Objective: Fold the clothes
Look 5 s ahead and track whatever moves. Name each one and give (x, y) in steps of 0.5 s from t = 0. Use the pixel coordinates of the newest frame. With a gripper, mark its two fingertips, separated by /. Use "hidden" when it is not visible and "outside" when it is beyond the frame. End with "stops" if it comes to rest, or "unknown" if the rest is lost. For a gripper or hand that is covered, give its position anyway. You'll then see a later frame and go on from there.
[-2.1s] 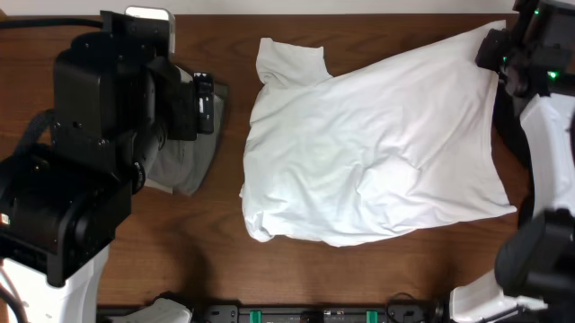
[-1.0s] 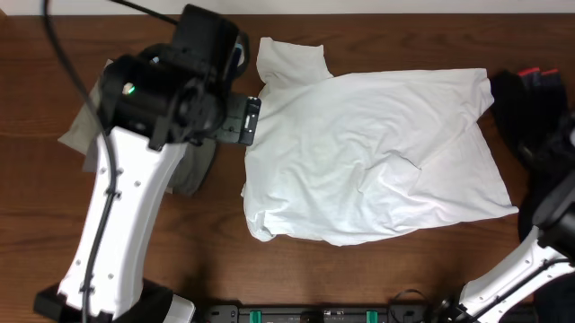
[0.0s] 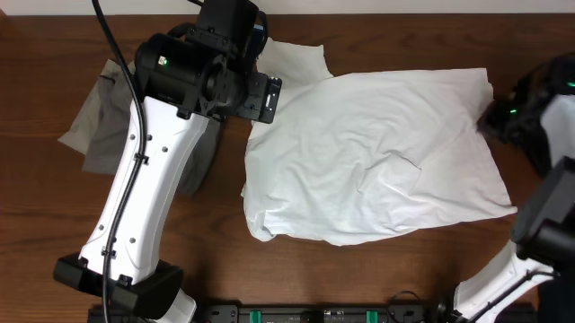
white T-shirt: (363, 150) (363, 150) (363, 150) (363, 150) (370, 150) (346, 139) (346, 139) (346, 139) (346, 139) (346, 139) (352, 136)
robot's left gripper: (221, 88)/(269, 100) (222, 88)/(270, 101) (282, 82)/(304, 92) (344, 126)/(350, 131) (321, 127)/(323, 129) (286, 112)/(291, 114) (260, 78)/(290, 90) (224, 143)/(249, 148) (218, 214)/(249, 212) (241, 225)/(260, 223) (253, 210)/(254, 210)
robot's right gripper: (475, 133)/(476, 134) (495, 174)/(495, 174) (471, 169)/(472, 170) (458, 171)/(458, 171) (486, 191)/(486, 191) (496, 186)/(496, 186) (475, 135)/(488, 143) (435, 133)/(452, 139) stops

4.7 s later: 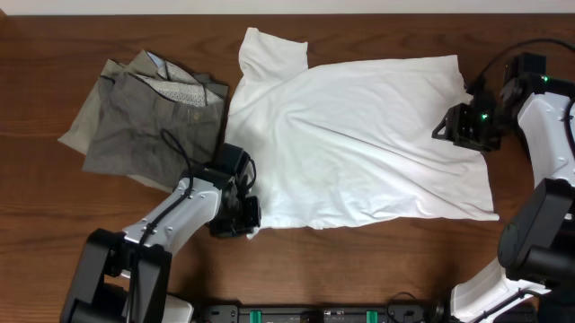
white T-shirt: (346, 139) (356, 135) (354, 135) (353, 135) (352, 132) (349, 124) (346, 118) (346, 117) (346, 117) (345, 118) (342, 123)
robot's left gripper: (252, 231)/(253, 231) (242, 175)/(243, 175) (232, 170)/(233, 170) (231, 172)/(232, 172) (231, 172)/(232, 172) (217, 167)/(218, 167) (225, 127)/(231, 127) (238, 160)/(263, 163) (282, 168)/(306, 182) (290, 178)/(291, 178) (270, 182)/(271, 182)
robot's right gripper: (433, 134)/(452, 142) (435, 135)/(453, 142) (429, 163)/(450, 172) (459, 193)/(482, 207) (471, 203)/(471, 203) (481, 182)/(481, 182) (478, 163)/(478, 163) (475, 160)/(475, 160) (464, 158)/(481, 174) (463, 159)/(479, 175) (458, 160)/(473, 174)

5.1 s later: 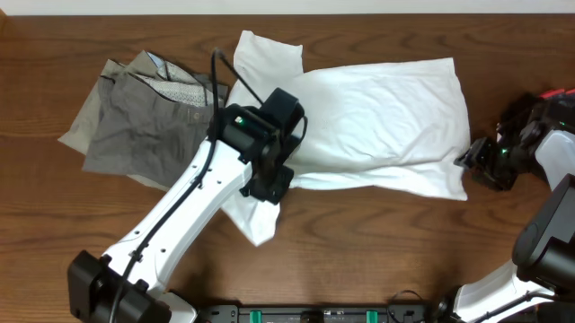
white T-shirt: (340, 128) (339, 132) (339, 132) (348, 139) (355, 154) (357, 157) (356, 157) (349, 166) (349, 166) (354, 158) (359, 149)
robot's left gripper: (266, 190)/(267, 191) (268, 202)/(269, 202) (269, 201)/(270, 201) (255, 226)/(256, 227) (250, 228)/(262, 233) (260, 202)/(284, 214) (265, 230)/(267, 231) (221, 243)/(248, 245) (230, 189)/(245, 188) (246, 163)/(247, 163) (248, 169)/(253, 169)
robot's right gripper: (456, 162)/(472, 177) (452, 183)/(469, 197) (453, 197)/(453, 197) (533, 166)/(533, 166) (540, 166)/(550, 175) (511, 141)/(534, 158) (472, 126)/(498, 139) (472, 127)/(498, 139) (447, 127)/(468, 135) (415, 122)/(415, 122) (420, 96)/(420, 96)

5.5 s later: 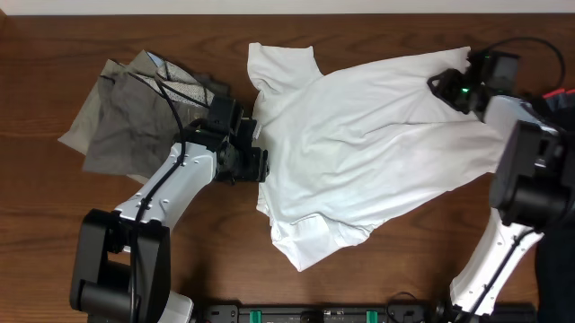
white T-shirt: (364, 141) (364, 141) (355, 133) (343, 127) stops
robot's left gripper: (245, 169)/(269, 171) (268, 137)/(272, 138) (264, 132)/(266, 132) (233, 105)/(246, 105) (217, 110)/(240, 110) (264, 186)/(287, 193) (277, 201)/(300, 218) (289, 203)/(305, 228) (299, 208)/(307, 224) (289, 207)/(289, 208) (289, 199)/(289, 200)
robot's right gripper: (431, 81)/(441, 89) (471, 69)/(484, 77) (458, 99)/(469, 107) (440, 110)/(465, 119) (474, 135)/(498, 151) (476, 131)/(500, 149) (475, 130)/(498, 149) (474, 129)/(497, 148) (474, 129)/(497, 148) (473, 131)/(496, 149) (474, 152)/(497, 170)

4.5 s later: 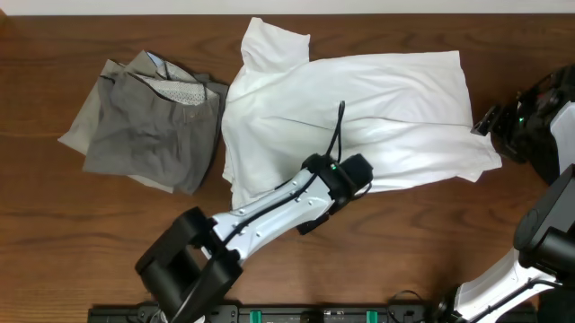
robot's left gripper: (289, 207)/(289, 208) (289, 199)/(289, 200) (284, 201)/(284, 202) (273, 191)/(273, 192) (272, 186)/(273, 187) (272, 186)/(273, 187) (274, 184)/(275, 185) stops
robot's right gripper: (473, 131)/(496, 149) (474, 152)/(497, 170) (479, 165)/(479, 165) (503, 125)/(503, 125) (498, 130)/(504, 135) (468, 158)/(479, 167) (466, 133)/(467, 134) (462, 147)/(472, 155) (475, 155)/(485, 163) (466, 155)/(474, 162) (460, 155)/(462, 156)

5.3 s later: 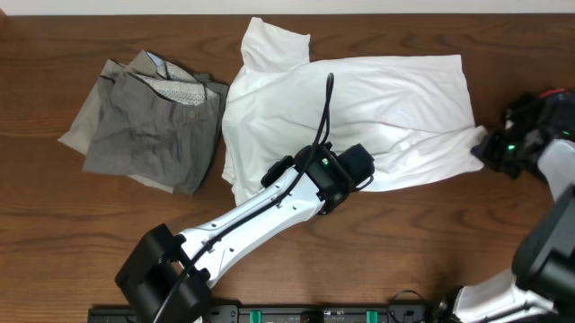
white T-shirt: (341, 127) (355, 128) (355, 130) (355, 132) (355, 135) (356, 138) (356, 138) (356, 139) (358, 140) stops
robot's left gripper: (275, 182)/(276, 183) (266, 187)/(267, 188) (268, 183)/(269, 184) (267, 181)/(268, 182) (269, 180)/(269, 181) (269, 180)/(270, 181) (271, 179)/(271, 179) (271, 179)/(271, 179) (266, 182)/(267, 183) stops
robot's right gripper: (475, 149)/(475, 149) (503, 139)/(503, 139) (497, 138)/(497, 138) (497, 148)/(500, 150) (495, 156)/(507, 165) (474, 181)/(484, 191) (472, 175)/(481, 184) (470, 186)/(470, 186) (499, 170)/(499, 170) (497, 162)/(497, 162) (491, 165)/(492, 167)

